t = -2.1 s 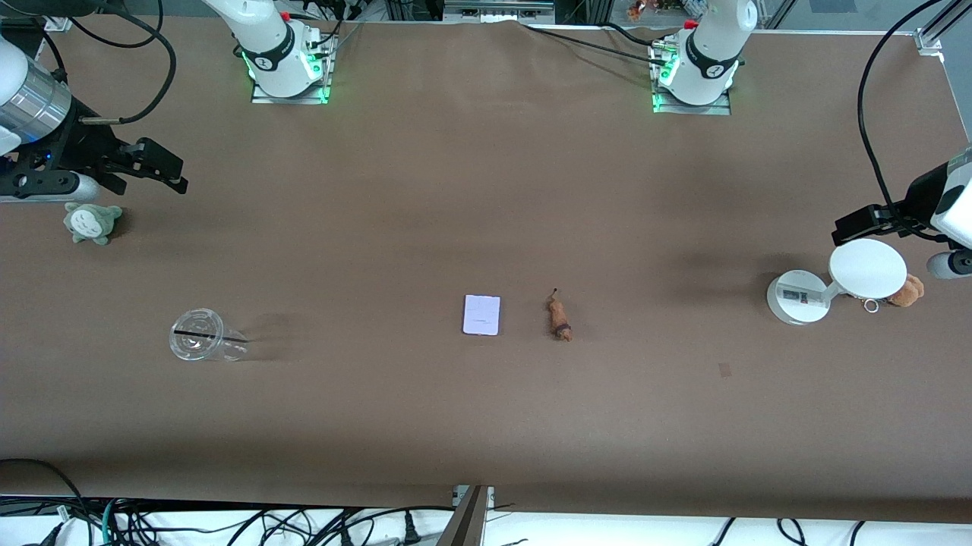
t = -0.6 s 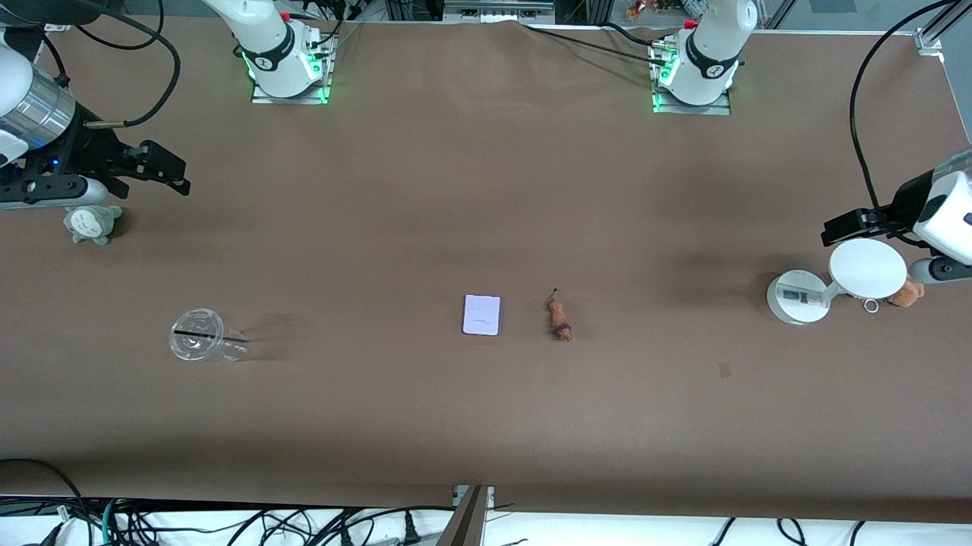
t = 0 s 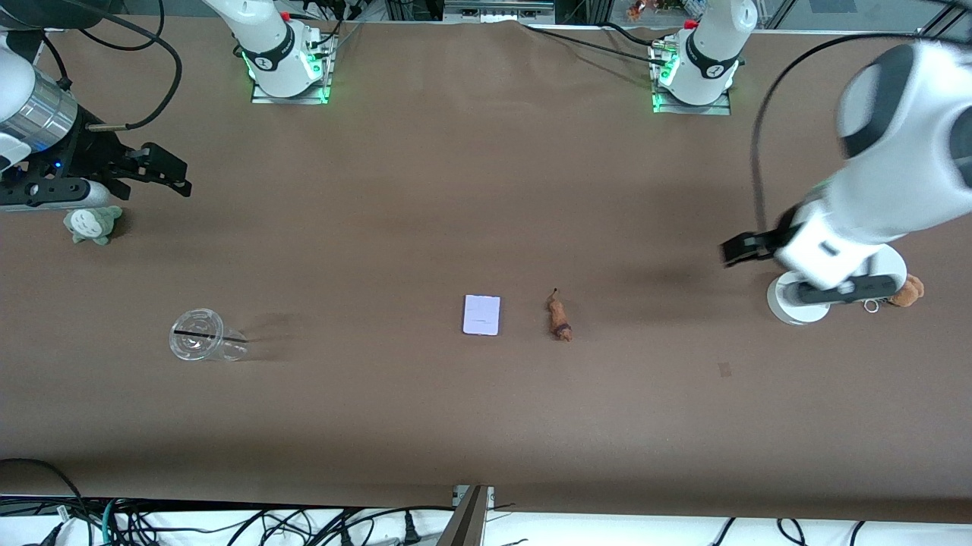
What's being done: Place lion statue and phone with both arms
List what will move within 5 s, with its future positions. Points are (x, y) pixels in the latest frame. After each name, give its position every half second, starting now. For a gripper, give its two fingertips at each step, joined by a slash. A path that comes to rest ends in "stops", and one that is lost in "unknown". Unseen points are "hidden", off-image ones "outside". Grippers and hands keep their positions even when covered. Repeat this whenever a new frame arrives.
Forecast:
brown lion statue: (559, 317) (559, 317) (559, 317) hidden hidden hidden hidden hidden (763, 294) (753, 294) (750, 294)
robot's left gripper: (726, 261)/(782, 256) (592, 302)/(640, 297) (549, 317)/(592, 313) (534, 316)/(575, 312) (535, 320)/(573, 316) (563, 331)/(578, 329) (670, 330)/(688, 330) (733, 307)/(750, 307) (754, 296)/(770, 295) (745, 300)/(761, 299) (747, 308)/(774, 305)
robot's right gripper: (131, 195)/(187, 192) (131, 195)/(187, 192) (135, 198)/(190, 195) (136, 199)/(191, 196) (136, 199)/(191, 196) (136, 199)/(191, 196) (142, 203)/(196, 200) (200, 223)/(252, 222) (316, 259)/(363, 262) (394, 283)/(436, 290) (435, 293)/(476, 302)

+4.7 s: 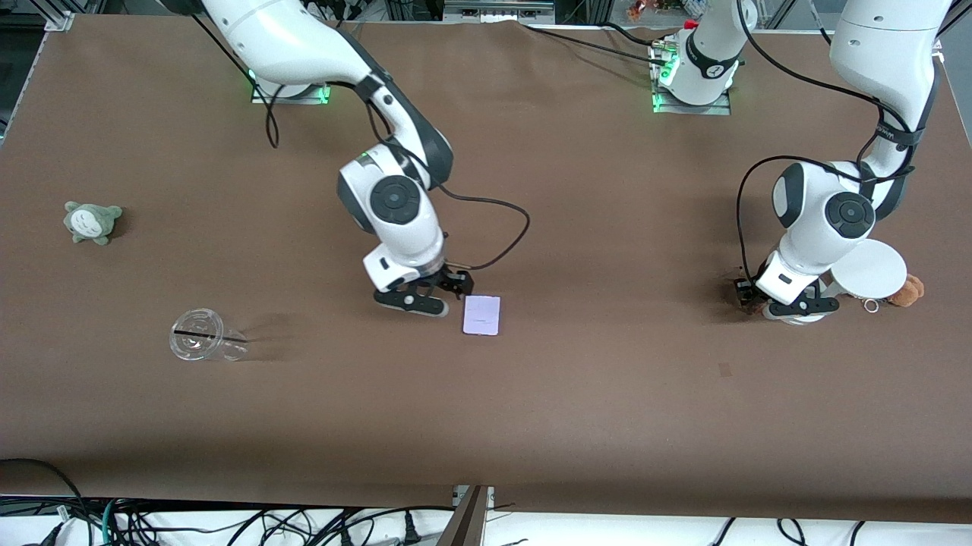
lavender folded phone: (481, 315) (481, 315) (481, 315) (481, 315) (481, 315) (480, 315) (479, 318) (436, 334) (392, 342) (340, 353) (314, 356)
robot's left gripper: (744, 302)/(759, 300) (757, 308)/(797, 304) (810, 273)/(867, 266) (855, 237)/(915, 228) (844, 241)/(903, 232) stops
robot's right gripper: (416, 287)/(457, 296) (444, 297)/(485, 304) (457, 302)/(496, 305) (460, 304)/(499, 305) (460, 305)/(499, 307) (462, 307)/(497, 308) (461, 309)/(496, 310) (416, 327)/(453, 328) (379, 333)/(418, 331) (310, 348)/(351, 344) (283, 354)/(321, 349)

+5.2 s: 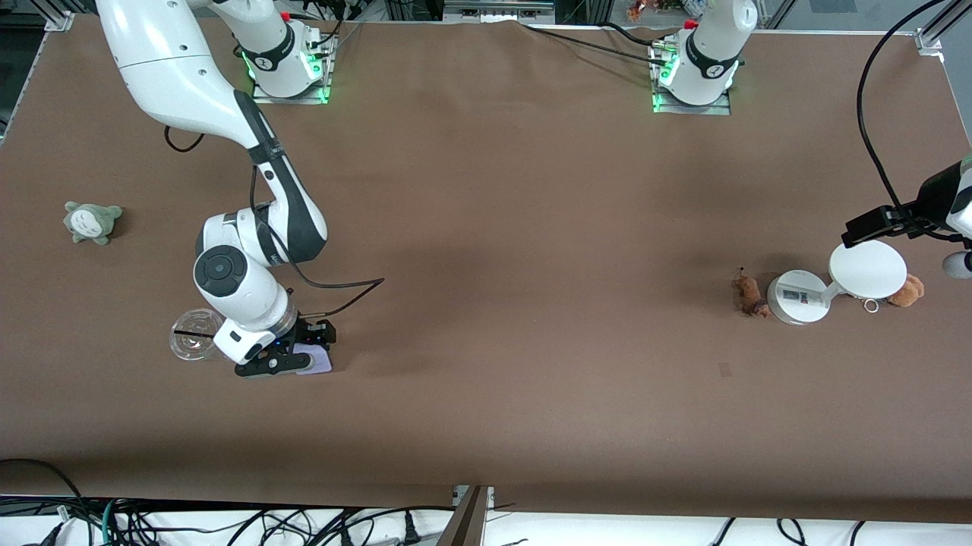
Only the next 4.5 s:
robot's right gripper: (287, 351)/(325, 346) (295, 345)/(331, 341) (299, 333)/(335, 331) (287, 330)/(329, 328) (235, 305)/(284, 305) (184, 244)/(236, 246) (155, 223)/(210, 222) stops

